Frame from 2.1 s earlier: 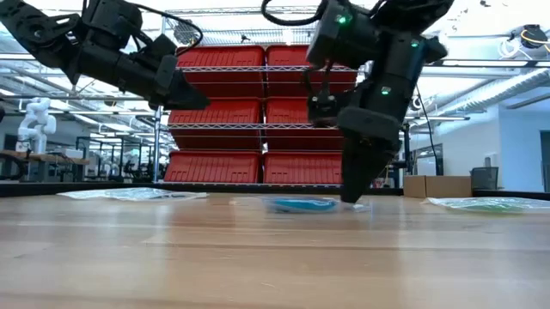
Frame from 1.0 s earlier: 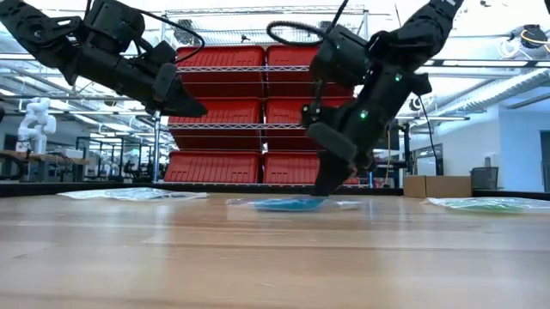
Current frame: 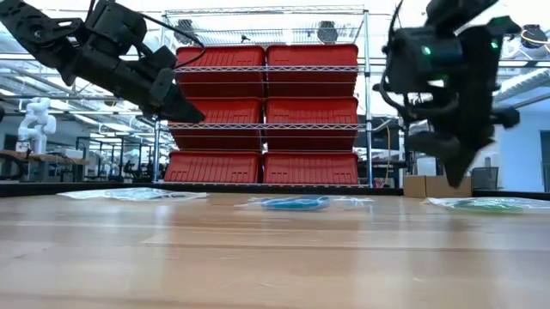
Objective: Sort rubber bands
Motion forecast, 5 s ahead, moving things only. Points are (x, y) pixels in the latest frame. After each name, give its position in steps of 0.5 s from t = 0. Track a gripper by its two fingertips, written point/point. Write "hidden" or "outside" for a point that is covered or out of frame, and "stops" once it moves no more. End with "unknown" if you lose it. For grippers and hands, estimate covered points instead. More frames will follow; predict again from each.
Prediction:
clear zip bag of teal rubber bands: (133, 194) (133, 194) (133, 194) (133, 194) (143, 195) (146, 195) (150, 195) (154, 196) (158, 196) (197, 170) (245, 137)
clear zip bag of green rubber bands: (497, 204) (471, 203) stops
robot's left gripper: (199, 121)/(204, 119) (193, 136)/(195, 133) (170, 179)/(169, 178) (151, 180)/(151, 180) (184, 190)/(184, 190) (186, 181)/(186, 181) (219, 147)/(219, 146) (218, 120)/(218, 119) (212, 109)/(212, 108) (205, 114)/(205, 113) (210, 91)/(209, 89)
robot's right gripper: (449, 181)/(449, 181) (420, 196)/(420, 196) (396, 185)/(398, 185) (355, 168)/(355, 168) (348, 163)/(348, 163) (309, 130)/(310, 130) (228, 128)/(240, 140) (193, 183)/(209, 192) (189, 188)/(190, 188) (217, 120)/(217, 120) (232, 87)/(232, 87)

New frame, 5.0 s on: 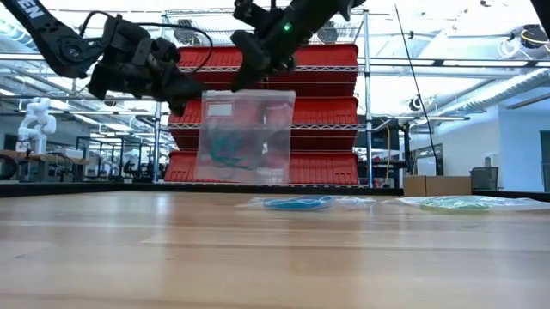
clear zip bag of teal rubber bands: (245, 137) (249, 126) (254, 114) (259, 103) (257, 106) (255, 109) (251, 112) (230, 121) (226, 117) (212, 143) (189, 179)
robot's left gripper: (210, 91)/(209, 89) (215, 88)/(209, 77) (223, 72)/(216, 59) (226, 69)/(224, 64) (224, 64)/(224, 64) (223, 62)/(223, 62) (223, 63)/(223, 63) (224, 62)/(224, 62) (220, 49)/(220, 49) (208, 94)/(208, 94) (178, 147)/(178, 147)
robot's right gripper: (232, 87)/(232, 87) (253, 61)/(253, 61) (250, 54)/(250, 54) (250, 54)/(250, 54) (241, 52)/(244, 53) (224, 55)/(229, 59) (224, 55)/(225, 56) (240, 73)/(241, 73) (281, 99)/(281, 99) (294, 107)/(294, 107) (302, 110)/(303, 110)

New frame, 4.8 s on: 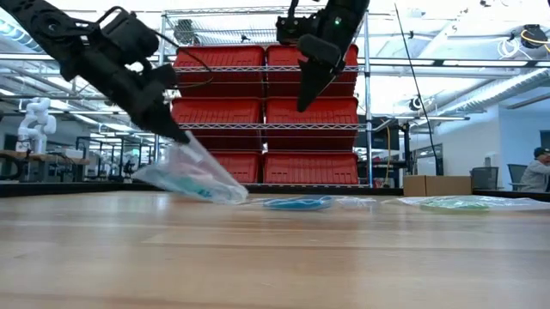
clear zip bag of teal rubber bands: (191, 176) (187, 185) (187, 196) (187, 194) (157, 198) (144, 200) stops
clear zip bag of blue rubber bands: (306, 203) (306, 203) (306, 203) (306, 203) (306, 203) (311, 203) (314, 203) (314, 203) (284, 200) (277, 199) (276, 199)
robot's left gripper: (189, 138)/(189, 138) (171, 154)/(173, 155) (193, 147)/(193, 146) (180, 202)/(180, 202) (146, 200)/(146, 200) (163, 168)/(163, 168) (167, 168)/(167, 168) stops
robot's right gripper: (299, 109)/(301, 109) (306, 111)/(307, 111) (343, 138)/(343, 138) (357, 141)/(357, 141) (373, 148)/(373, 148) (345, 197)/(345, 197) (323, 191)/(323, 191) (320, 182)/(320, 182) (292, 197)/(292, 197) (334, 190)/(334, 190) (307, 200)/(318, 191)

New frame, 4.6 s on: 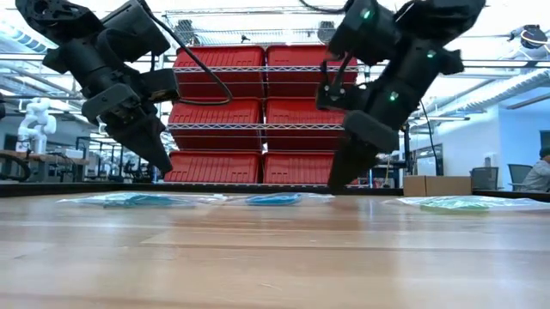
clear zip bag of blue rubber bands: (277, 199) (276, 199) (275, 199) (275, 199) (274, 198) (274, 198) (274, 198) (274, 198) (284, 198) (299, 199) (298, 203)
robot's right gripper: (331, 191)/(331, 190) (307, 201)/(319, 191) (311, 170)/(317, 165) (305, 204)/(314, 193) (317, 180)/(318, 178) (302, 201)/(310, 189) (324, 185)/(325, 185) (312, 197)/(315, 188) (312, 197)/(313, 196) (335, 202)/(335, 201) (354, 178)/(348, 175)

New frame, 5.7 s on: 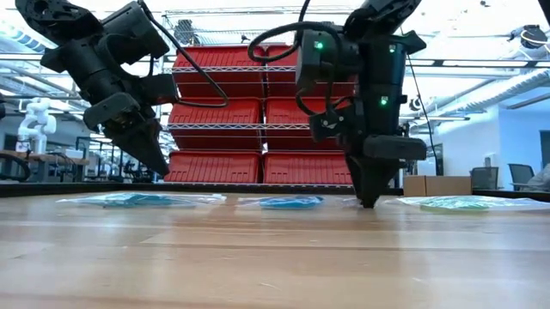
clear zip bag of teal rubber bands: (144, 200) (99, 198) (77, 198) (77, 198) (77, 198) (77, 198) (77, 198) (77, 198) (103, 198) (113, 198) (113, 198)
clear zip bag of blue rubber bands: (298, 203) (230, 202) (205, 202) (209, 199) (217, 202) (230, 202) (247, 203) stops
clear zip bag of green rubber bands: (467, 203) (467, 203) (467, 203) (467, 203) (467, 203) (467, 203) (467, 203) (467, 203) (453, 202) (431, 203) (413, 203)
robot's left gripper: (165, 174)/(165, 174) (165, 175)/(165, 175) (195, 183)/(194, 183) (206, 216)/(206, 217) (206, 217)/(206, 217) (224, 201)/(224, 201) (215, 162)/(215, 162) (117, 196)/(117, 196) (150, 201)/(150, 201) (172, 192)/(172, 192) (199, 152)/(199, 152)
robot's right gripper: (369, 219)/(365, 214) (312, 200)/(312, 200) (291, 203)/(291, 203) (260, 204)/(260, 204) (250, 126)/(250, 126) (270, 189)/(271, 189) (302, 178)/(302, 178) (418, 174)/(418, 174) (436, 210)/(436, 210) (388, 202)/(388, 202) (375, 158)/(375, 158)

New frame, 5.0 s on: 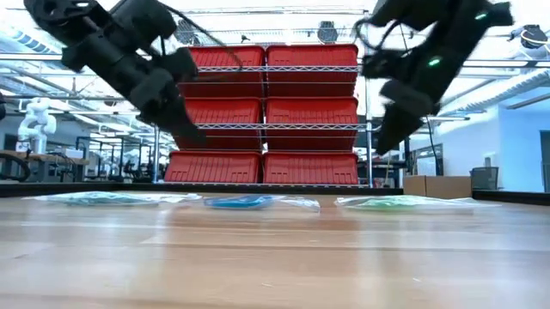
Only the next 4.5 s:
robot's left gripper: (199, 152)/(199, 152) (219, 93)/(219, 93) (189, 85)/(189, 85) (171, 108)/(171, 108) (169, 87)/(169, 87) (153, 90)/(153, 90) (154, 102)/(154, 102) stops
robot's right gripper: (375, 158)/(375, 158) (370, 104)/(370, 104) (403, 77)/(403, 77) (410, 81)/(410, 81) (411, 84)/(411, 84) (420, 73)/(420, 73) (419, 95)/(419, 95) stops

